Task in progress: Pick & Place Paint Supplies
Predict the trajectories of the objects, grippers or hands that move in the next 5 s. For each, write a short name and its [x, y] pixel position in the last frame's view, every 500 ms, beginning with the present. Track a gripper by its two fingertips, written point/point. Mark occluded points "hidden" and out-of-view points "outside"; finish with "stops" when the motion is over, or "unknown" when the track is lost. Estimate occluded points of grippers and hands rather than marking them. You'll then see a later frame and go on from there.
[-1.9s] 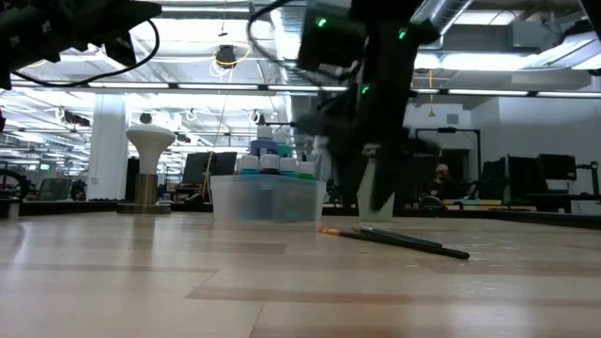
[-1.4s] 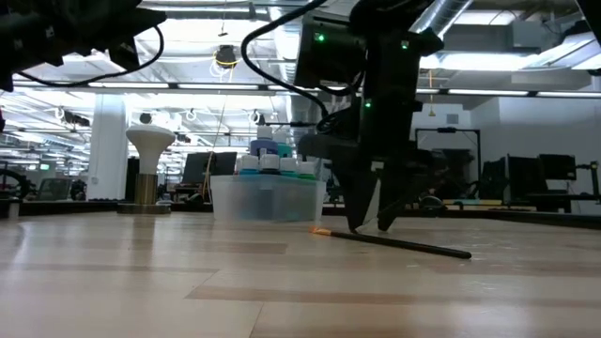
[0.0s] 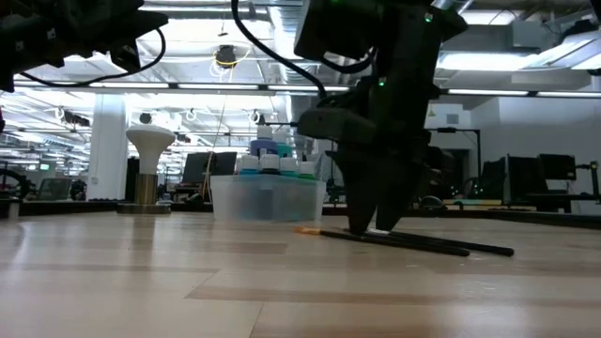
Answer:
black paintbrush with white bristles: [439, 241] [440, 241] [441, 241] [441, 241] [442, 241] [453, 241] [459, 229] [410, 163] [368, 116] [366, 133] [379, 172]
robot's right gripper: [357, 243]/[380, 242] [361, 242]/[378, 242] [340, 222]/[365, 223] [364, 226]/[385, 224] [379, 244]/[400, 240] [393, 247]/[404, 245] [401, 237]/[402, 236] [366, 136]/[366, 136] [351, 64]/[351, 64] [357, 101]/[357, 101] [371, 118]/[377, 119]

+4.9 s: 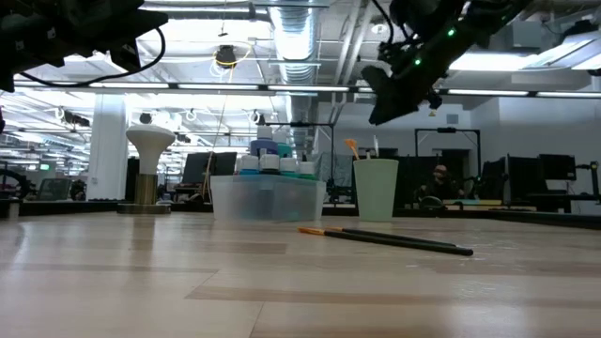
black paintbrush with white bristles: [379, 169] [376, 183] [376, 183] [376, 183] hidden hidden [377, 183] stops
thin black paintbrush with orange tip: [391, 237] [391, 237] [391, 237] [391, 237] [397, 236] [396, 200] [368, 113] [361, 99] [367, 130] [371, 157] [374, 183]
robot's right gripper: [369, 122]/[372, 123] [351, 91]/[369, 104] [337, 189]/[363, 190] [325, 234]/[350, 230] [353, 248]/[354, 247] [333, 203]/[333, 203] [314, 83]/[314, 83] [342, 58]/[342, 58] [352, 100]/[352, 100] [358, 118]/[358, 118] [356, 109]/[364, 112]

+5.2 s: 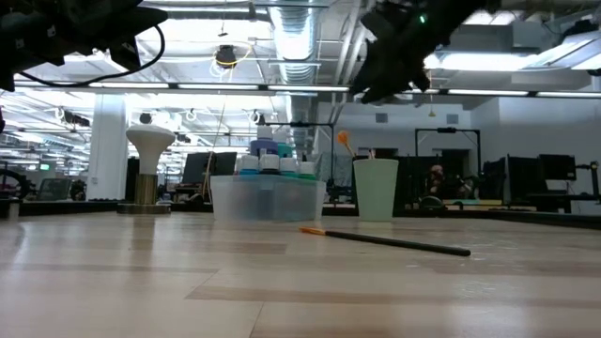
black paintbrush with orange bristles: [386, 240] [386, 240] [386, 240] [391, 240] [346, 135] [348, 80] [369, 122] [375, 171] [374, 181] stops
robot's right gripper: [351, 94]/[361, 101] [310, 149]/[331, 153] [299, 229]/[326, 223] [327, 256]/[329, 256] [288, 127]/[288, 127] [328, 36]/[328, 36] [367, 86]/[367, 86] [374, 117]/[375, 117] outside outside outside

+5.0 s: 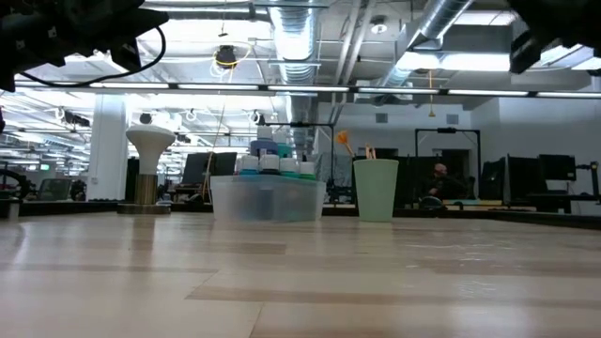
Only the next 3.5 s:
robot's right gripper: outside [481, 72]/[481, 72] stops

